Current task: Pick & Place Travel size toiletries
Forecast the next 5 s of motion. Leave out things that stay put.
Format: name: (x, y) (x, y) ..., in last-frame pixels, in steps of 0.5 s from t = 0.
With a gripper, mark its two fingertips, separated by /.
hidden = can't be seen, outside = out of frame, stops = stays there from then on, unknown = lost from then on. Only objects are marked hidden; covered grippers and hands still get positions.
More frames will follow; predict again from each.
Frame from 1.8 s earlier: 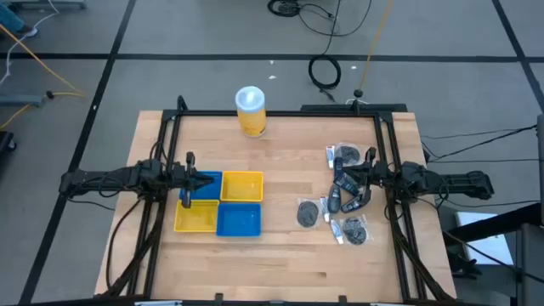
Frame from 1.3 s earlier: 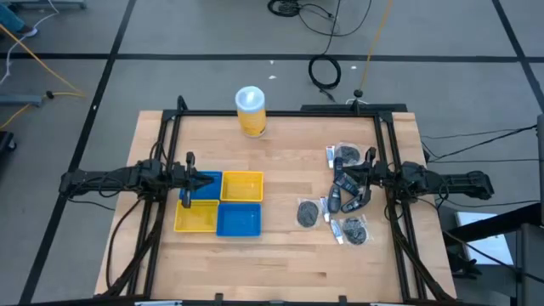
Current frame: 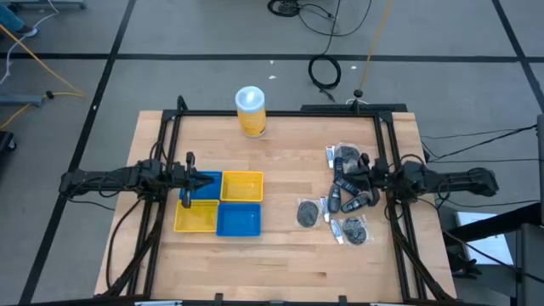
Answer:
bagged steel scrubber: (308, 213) (308, 213) (308, 213) (307, 214) (302, 210) (291, 182) (287, 171) (288, 172) (280, 174) (259, 176) (231, 178)
robot's left gripper: (215, 180)/(215, 181) (215, 180)/(215, 181) (215, 176)/(215, 178) (214, 175)/(214, 176) (216, 174)/(216, 175) (228, 176)/(229, 177) (269, 175)/(270, 179) (278, 165)/(283, 179) (284, 170)/(286, 177) (274, 179)/(275, 181) (216, 175)/(216, 177)
robot's right gripper: (340, 180)/(340, 179) (323, 188)/(323, 188) (308, 200)/(309, 198) (301, 207)/(304, 196) (300, 208)/(301, 205) (295, 170)/(295, 170) (294, 162)/(294, 161) (295, 163)/(295, 163) (291, 168)/(292, 167) (289, 178)/(293, 169) (292, 174)/(298, 163)

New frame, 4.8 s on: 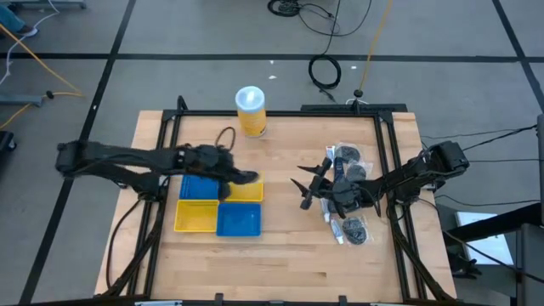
bagged steel scrubber: (246, 177) (209, 179) (203, 180) (206, 181) (203, 185) (202, 190) stops
robot's left gripper: (243, 175)/(243, 176) (199, 178)/(199, 178) (205, 182)/(205, 185) (203, 178)/(205, 181) (199, 186)/(199, 186) (198, 190)/(198, 191) (194, 187)/(197, 193) (212, 165)/(217, 175) (254, 175)/(254, 184) (262, 187)/(263, 196) (262, 187)/(263, 196)
robot's right gripper: (291, 177)/(297, 166) (290, 174)/(295, 164) (289, 175)/(294, 165) (289, 176)/(294, 166) (289, 176)/(294, 166) (289, 176)/(294, 166) (289, 176)/(294, 166) (289, 176)/(294, 166) (306, 167)/(313, 159) (326, 158)/(334, 155) (324, 163)/(331, 159)

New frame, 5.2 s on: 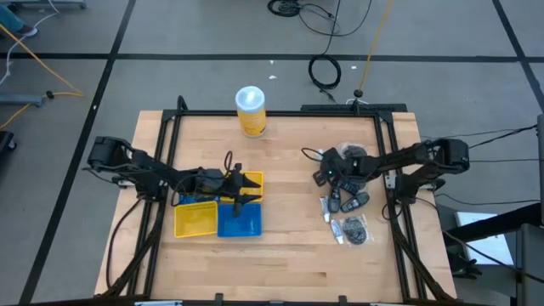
white toothpaste tube: (326, 158) (287, 167) (248, 175) (241, 179) (240, 184) stops
robot's left gripper: (262, 187)/(262, 196) (241, 165)/(244, 174) (220, 153)/(225, 159) (220, 157)/(225, 164) (221, 157)/(226, 164) (220, 157)/(226, 164) (220, 157)/(226, 164) (220, 157)/(226, 164) (221, 158)/(226, 165) (229, 163)/(233, 171) (240, 169)/(244, 177)
robot's right gripper: (320, 165)/(323, 163) (283, 170)/(284, 168) (246, 180)/(247, 177) (246, 181)/(246, 177) (244, 189)/(244, 185) (245, 190)/(245, 186) (246, 190)/(246, 186) (246, 189)/(246, 182) (253, 183)/(253, 174) (309, 189)/(311, 182) (336, 199)/(340, 193)

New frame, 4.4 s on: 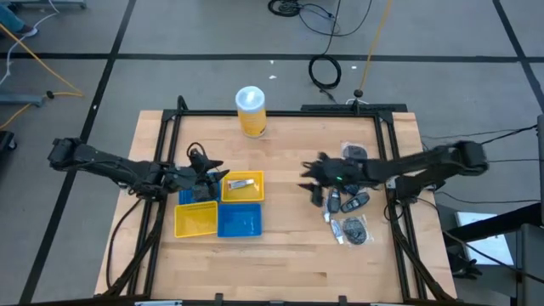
small dark gray bottle: (334, 199) (334, 199) (334, 198) (326, 195) (303, 198) (291, 203) (291, 204) (291, 205) (287, 203) (255, 206) (241, 210)
robot's left gripper: (226, 162)/(230, 170) (240, 168)/(244, 177) (240, 169)/(244, 177) (241, 169)/(245, 177) (258, 185)/(258, 196) (283, 194)/(278, 212) (295, 196)/(289, 213) (293, 200)/(290, 210) (291, 199)/(287, 209) (259, 188)/(257, 201) (242, 211)/(241, 224)
robot's right gripper: (299, 184)/(301, 177) (335, 197)/(339, 191) (332, 202)/(342, 193) (326, 207)/(335, 197) (302, 206)/(305, 196) (291, 211)/(291, 200) (290, 213)/(290, 202) (290, 213)/(291, 202) (291, 218)/(291, 202) (292, 211)/(293, 195) (291, 211)/(292, 195)

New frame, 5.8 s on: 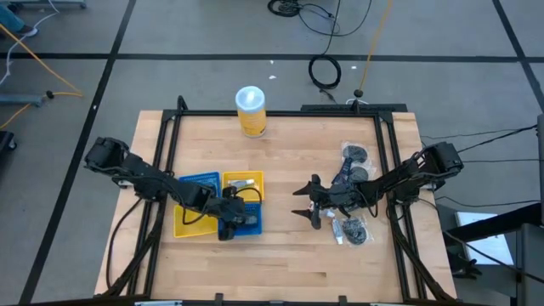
dark blue tube: (346, 184) (346, 184) (346, 184) (343, 185) (322, 190) (291, 193) (291, 181) (288, 181) (288, 180) (273, 178) (223, 202)
robot's left gripper: (245, 212)/(244, 225) (247, 210)/(243, 228) (262, 186)/(262, 207) (266, 179)/(268, 198) (269, 182)/(269, 202) (276, 173)/(277, 193) (274, 166)/(278, 180) (281, 174)/(283, 184) (281, 178)/(281, 179) (269, 176)/(269, 176) (219, 205)/(219, 205)
robot's right gripper: (291, 210)/(292, 194) (293, 209)/(294, 194) (323, 190)/(330, 177) (346, 194)/(354, 184) (325, 195)/(328, 190) (290, 196)/(292, 190) (291, 184)/(293, 177) (289, 183)/(291, 177) (289, 183)/(291, 176) (291, 194)/(295, 178) (290, 199)/(293, 183)

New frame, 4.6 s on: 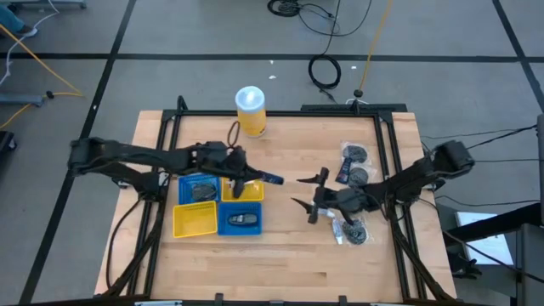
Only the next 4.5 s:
dark blue tube: (269, 178) (212, 208) (200, 211) (197, 215) (200, 218) stops
robot's left gripper: (262, 176)/(262, 177) (207, 205)/(207, 205) (187, 216)/(187, 216) (193, 215)/(193, 215) (185, 216)/(189, 222) (195, 205)/(199, 210) (214, 211)/(214, 212) (217, 211)/(217, 211) (212, 207)/(213, 207) (222, 202)/(222, 202)
robot's right gripper: (291, 197)/(296, 180) (290, 201)/(293, 184) (290, 203)/(292, 186) (290, 203)/(292, 186) (290, 203)/(292, 186) (290, 203)/(292, 186) (290, 203)/(292, 186) (290, 203)/(292, 186) (290, 203)/(292, 187) (279, 212)/(279, 202)

